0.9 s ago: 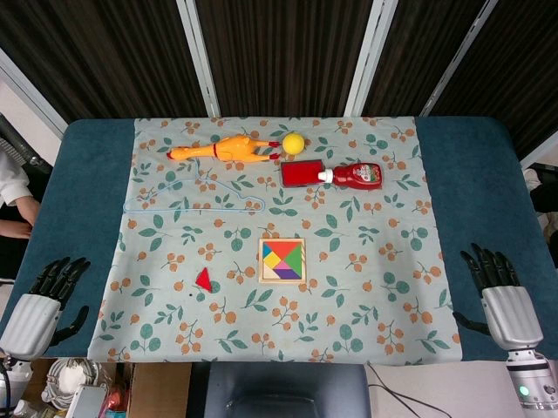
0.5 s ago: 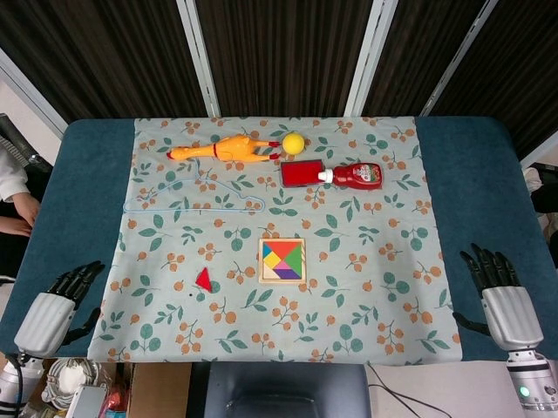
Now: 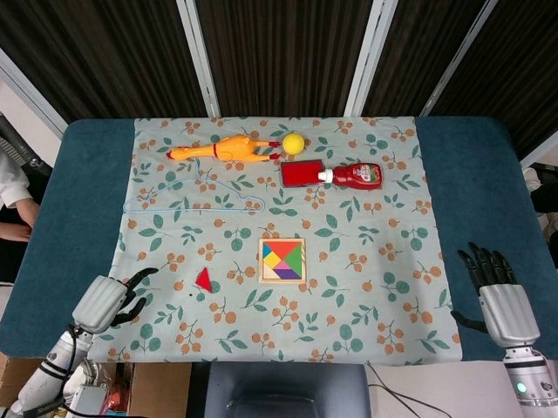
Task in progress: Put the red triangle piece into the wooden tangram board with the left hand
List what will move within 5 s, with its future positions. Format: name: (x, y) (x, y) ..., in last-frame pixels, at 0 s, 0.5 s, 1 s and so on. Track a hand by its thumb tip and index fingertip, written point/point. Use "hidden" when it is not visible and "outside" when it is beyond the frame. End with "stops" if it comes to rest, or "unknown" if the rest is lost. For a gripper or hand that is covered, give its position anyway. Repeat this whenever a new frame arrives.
red triangle piece: (204, 280) (204, 280) (204, 280) (204, 280) (204, 280) (202, 283) (207, 277) (223, 274) (248, 278) (263, 273) (268, 274)
left hand: (144, 299)/(158, 270) (180, 300)/(194, 274) (190, 295)/(203, 270) (197, 294)/(211, 276) (201, 293)/(214, 277) (200, 289)/(208, 278) (205, 284)/(213, 271) (222, 281)/(229, 268) (247, 285)/(254, 272) (262, 280)/(269, 266) (266, 281)/(272, 268)
right hand: (451, 312)/(459, 250) (447, 313)/(452, 252) (446, 314)/(452, 253) (446, 316)/(451, 254) (444, 318)/(447, 255) (443, 318)/(446, 255) (441, 319)/(443, 257) (440, 320)/(442, 257) (451, 320)/(458, 255) (460, 318)/(471, 253) (464, 318)/(476, 252)

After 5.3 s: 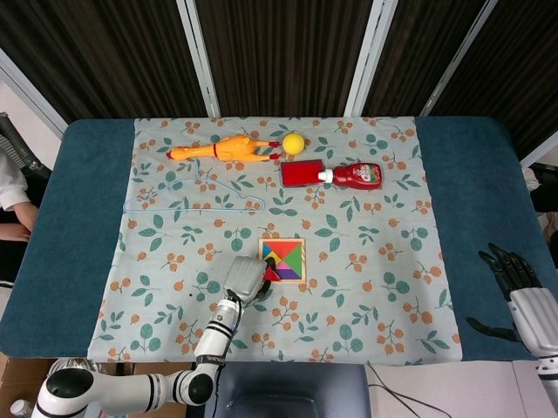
left hand: (269, 281)/(275, 268) (268, 281)/(275, 265) (264, 280)/(272, 263) (264, 280)/(272, 264) (263, 282)/(271, 265) (265, 280)/(275, 261) (261, 282)/(270, 263) (255, 285)/(263, 267) (260, 286)/(269, 267) (269, 298)/(278, 283) (268, 297)/(277, 281)

